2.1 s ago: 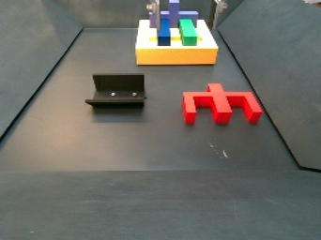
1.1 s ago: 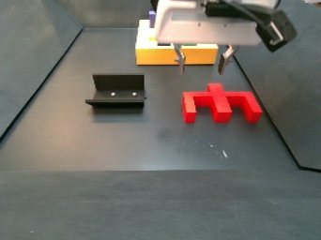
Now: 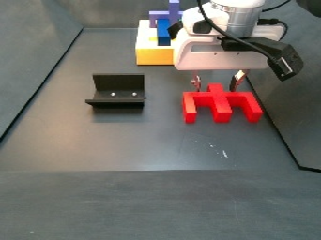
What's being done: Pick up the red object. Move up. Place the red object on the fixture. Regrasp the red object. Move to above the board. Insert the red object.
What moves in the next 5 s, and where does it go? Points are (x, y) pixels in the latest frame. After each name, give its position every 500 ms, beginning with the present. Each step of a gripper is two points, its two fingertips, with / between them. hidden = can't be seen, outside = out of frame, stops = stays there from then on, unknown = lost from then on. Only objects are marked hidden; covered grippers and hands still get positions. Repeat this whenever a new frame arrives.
red three-pronged block: (221, 103) (221, 103) (221, 103) (222, 103) (223, 103) (223, 102) (219, 99) (208, 84) (198, 69) (184, 60) (168, 55)
gripper: (196, 91)/(230, 90) (197, 93)/(230, 92) (198, 94)/(231, 93) (206, 93)/(221, 93) (208, 93)/(223, 93) (207, 93)/(222, 93) (208, 85)/(224, 85) (206, 72)/(223, 72) (187, 58)/(204, 58) (170, 42)/(188, 41) (151, 39)/(169, 39)

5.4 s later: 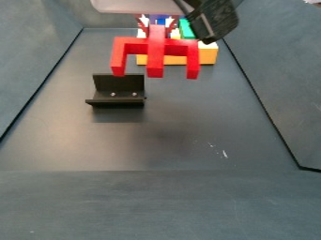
red three-pronged block: (155, 52) (143, 54) (130, 57) (120, 61) (118, 72) (117, 79) stops
gripper: (147, 37)/(166, 38) (135, 35)/(153, 37) (121, 33)/(139, 35) (110, 46)/(127, 48) (107, 60)/(123, 61) (100, 62)/(136, 64) (94, 48)/(132, 53) (87, 50)/(125, 57) (90, 51)/(128, 55) (94, 50)/(133, 51) (98, 45)/(137, 46)

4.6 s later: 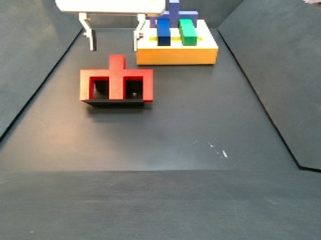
red three-pronged block: (117, 80) (117, 80) (117, 80) (117, 80) (117, 79) (118, 79) (118, 77) (117, 75) (114, 63) (105, 21) hidden
gripper: (94, 49)/(133, 50) (99, 44)/(138, 46) (98, 52)/(136, 53) (101, 66)/(137, 67) (100, 70)/(136, 69) (111, 69)/(127, 68) (110, 67)/(127, 66) (108, 65)/(125, 64) (106, 60)/(122, 60) outside outside

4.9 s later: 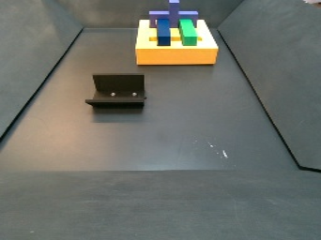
red three-pronged block: hidden hidden hidden hidden hidden (175, 1) (175, 8) (176, 10) stops
gripper: outside outside outside outside outside outside outside (168, 0)/(182, 0) stops

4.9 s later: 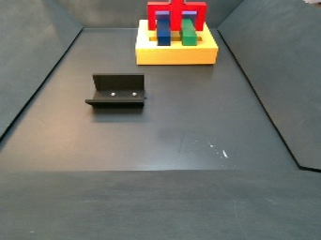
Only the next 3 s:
red three-pronged block: (177, 11) (177, 16) (176, 20) (177, 22) (176, 26) (176, 30) (176, 30)
gripper: (169, 2)/(183, 2) (170, 8)/(183, 8) (168, 13)/(181, 12) (170, 13)/(183, 13) (168, 19)/(181, 18) (168, 22)/(181, 22) (170, 23)/(182, 23)

